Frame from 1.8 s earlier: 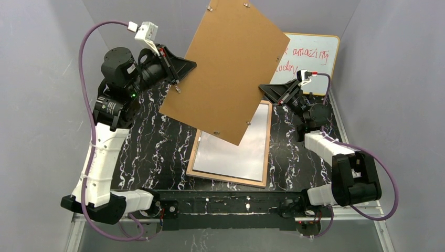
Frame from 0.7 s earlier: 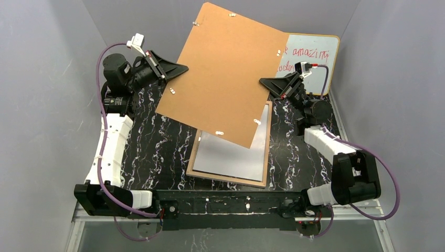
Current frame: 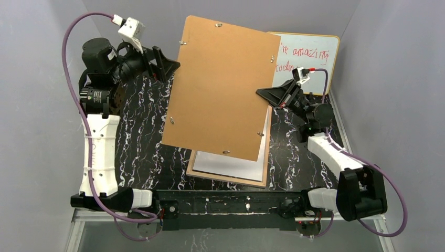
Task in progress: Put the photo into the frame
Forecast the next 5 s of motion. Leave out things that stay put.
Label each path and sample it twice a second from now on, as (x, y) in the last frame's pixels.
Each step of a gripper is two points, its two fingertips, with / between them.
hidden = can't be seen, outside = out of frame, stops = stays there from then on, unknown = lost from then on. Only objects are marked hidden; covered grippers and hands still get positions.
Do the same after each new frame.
brown backing board: (222, 88) (220, 106) (219, 108) (218, 111) (218, 116) (217, 119) (218, 120) (229, 126) (237, 134) stops
robot's left gripper: (159, 55)/(178, 63) (141, 49)/(163, 55) (154, 72)/(172, 77) (157, 77)/(174, 83) (154, 79)/(172, 85) (155, 79)/(173, 85) (160, 88)/(178, 95) (169, 101)/(186, 110) (171, 116)/(186, 124) (174, 121)/(188, 128) (177, 130)/(188, 135)
robot's right gripper: (258, 89)/(258, 89) (253, 98)/(253, 98) (251, 100)/(251, 100) (250, 101)/(250, 101) (248, 104)/(248, 104) (246, 108)/(246, 108) (245, 108)/(245, 108) (255, 117)/(255, 117) (265, 125)/(265, 125) stops

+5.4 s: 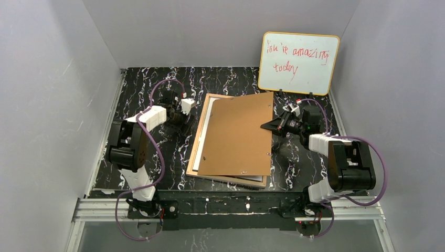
brown backing board: (237, 136) (237, 134) (234, 132) (229, 134) (222, 136) (217, 141) stops
wooden picture frame: (232, 139) (232, 139) (232, 139) (230, 138) (221, 141) (216, 143) stops
white photo sheet: (233, 139) (233, 139) (233, 139) (230, 137) (221, 140) hidden hidden hidden hidden hidden hidden
robot's left gripper: (178, 129)/(188, 135) (182, 129)/(191, 135) (186, 130)/(195, 135) (186, 132)/(193, 137) (176, 140)/(183, 146) (174, 132)/(185, 139) (168, 132)/(178, 137) (167, 139)/(176, 145) (167, 137)/(177, 142) (167, 137)/(177, 142) (168, 144)/(178, 149)
robot's right gripper: (262, 125)/(262, 126) (261, 124)/(261, 124) (258, 124)/(258, 124) (252, 124)/(252, 124) (240, 122)/(240, 122) (236, 132)/(242, 136) (233, 130)/(243, 135) (228, 130)/(243, 135) (229, 135)/(246, 136) (233, 133)/(251, 133) (237, 144)/(251, 144)

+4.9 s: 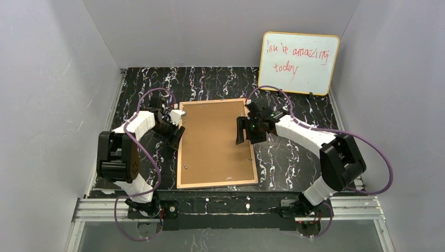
robot's right gripper: (236, 142)/(251, 142) (239, 156)/(252, 156) (239, 156)/(252, 156) (239, 157)/(252, 157) (239, 157)/(251, 158) (239, 152)/(251, 152) (241, 157)/(252, 157) (241, 157)/(252, 157) (241, 158)/(252, 158) (240, 163)/(251, 164) (234, 161)/(245, 163)

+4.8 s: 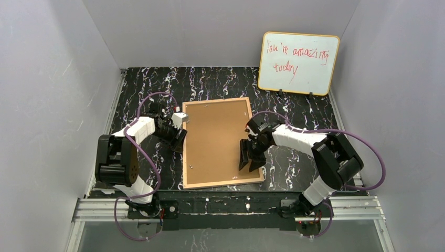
robot's left gripper: (174, 146)/(183, 151) (177, 148)/(185, 153) (183, 150)/(186, 151) (183, 150)/(185, 151) (183, 151)/(185, 151) (183, 151)/(185, 151) (183, 150)/(184, 151) (179, 135)/(183, 134) (184, 134)/(186, 133) stops
robot's right gripper: (239, 169)/(250, 171) (217, 154)/(225, 156) (199, 161)/(206, 162) (192, 166)/(197, 166) (188, 168)/(192, 167) (186, 167)/(189, 167) (185, 165)/(189, 165) (194, 126)/(199, 128) (188, 120)/(192, 121) (186, 119)/(190, 121) (184, 119)/(188, 121)

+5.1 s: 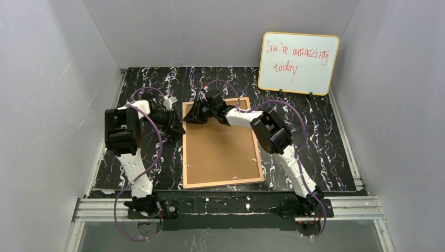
brown backing board: (221, 142) (221, 142) (221, 142) (219, 137) (215, 136) (213, 137) (213, 137) (216, 139) (218, 141) (221, 143) (224, 144)
wooden picture frame: (221, 142) (221, 142) (221, 142) (219, 137) (215, 136) (213, 137) (213, 137) (216, 139) (218, 141) (221, 143) (224, 144)
robot's left gripper: (184, 134)/(185, 133) (179, 134)/(183, 134) (172, 145)/(178, 147) (181, 150)/(186, 155) (187, 159)/(194, 167) (157, 118)/(167, 122) (155, 116)/(166, 118) (158, 135)/(166, 140) (164, 153)/(168, 157) (171, 141)/(174, 141) (173, 142)/(174, 142)
robot's right gripper: (184, 119)/(188, 120) (189, 114)/(197, 118) (249, 101)/(261, 111) (234, 103)/(245, 111) (206, 94)/(219, 98) (239, 101)/(254, 107) (253, 142)/(268, 151) (254, 140)/(267, 150) (260, 117)/(274, 127) (217, 115)/(228, 120) (183, 132)/(192, 135)

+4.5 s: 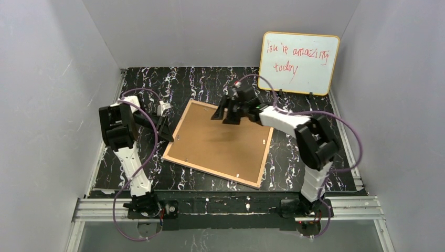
robot's left gripper: (172, 141)/(174, 141) (173, 142)/(174, 142) (177, 152)/(178, 152) (177, 152)/(178, 152) (177, 152)/(178, 152) (177, 152)/(178, 152) (177, 152)/(178, 152) (177, 152)/(178, 152) (177, 152)/(178, 152) (176, 150)/(177, 150) (176, 137)/(178, 137)
robot's right gripper: (214, 116)/(225, 121) (182, 132)/(191, 135) (180, 138)/(188, 140) (178, 141)/(187, 144) (178, 143)/(186, 145) (181, 138)/(189, 141) (180, 139)/(187, 142) (177, 141)/(184, 143) (177, 141)/(184, 144) (180, 135)/(188, 138) (204, 108)/(213, 112)

